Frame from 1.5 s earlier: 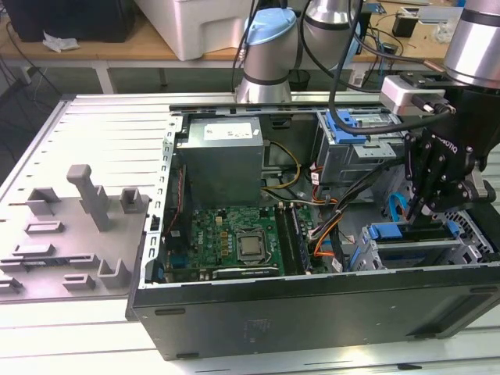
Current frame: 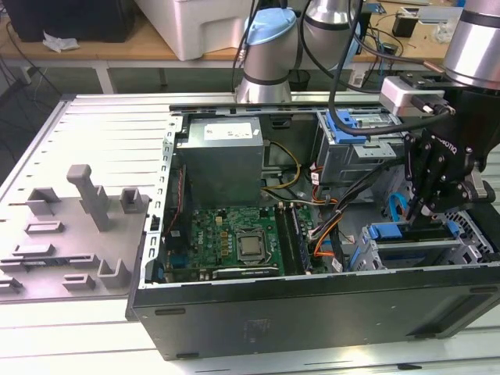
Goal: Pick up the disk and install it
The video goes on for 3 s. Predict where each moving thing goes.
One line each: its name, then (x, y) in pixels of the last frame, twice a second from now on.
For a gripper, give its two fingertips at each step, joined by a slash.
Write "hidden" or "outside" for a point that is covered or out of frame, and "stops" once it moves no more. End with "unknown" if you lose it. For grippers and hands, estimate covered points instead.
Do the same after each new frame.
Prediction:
gripper: (417, 217)/(420, 220) (415, 214)/(422, 223) (417, 210)/(425, 221) (421, 204)/(431, 215) (422, 204)/(431, 214) (422, 204)/(432, 215) (427, 210)/(428, 211)

